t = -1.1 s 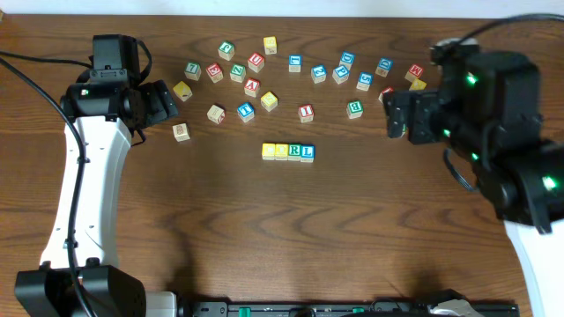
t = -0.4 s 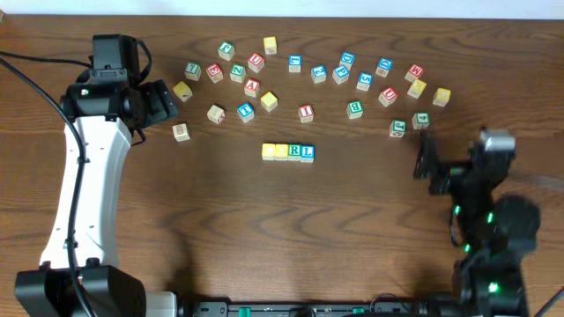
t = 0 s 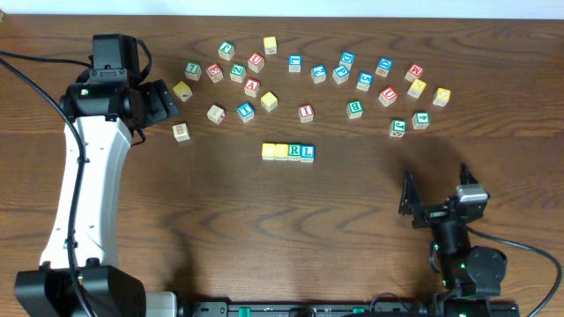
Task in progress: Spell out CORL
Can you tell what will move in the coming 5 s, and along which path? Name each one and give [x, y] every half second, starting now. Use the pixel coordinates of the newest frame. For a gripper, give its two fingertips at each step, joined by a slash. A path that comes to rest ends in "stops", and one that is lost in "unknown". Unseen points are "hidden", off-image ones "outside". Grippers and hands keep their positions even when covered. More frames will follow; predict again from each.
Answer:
robot's left gripper: [115, 120]/[160, 104] [115, 120]/[160, 104] [115, 121]/[160, 104] [115, 121]/[160, 104] [81, 117]/[135, 95] [83, 157]/[131, 133] [100, 185]/[145, 166] [110, 193]/[154, 175] [116, 191]/[160, 175] stops
robot's right gripper: [407, 170]/[457, 165] [402, 182]/[449, 176] stops

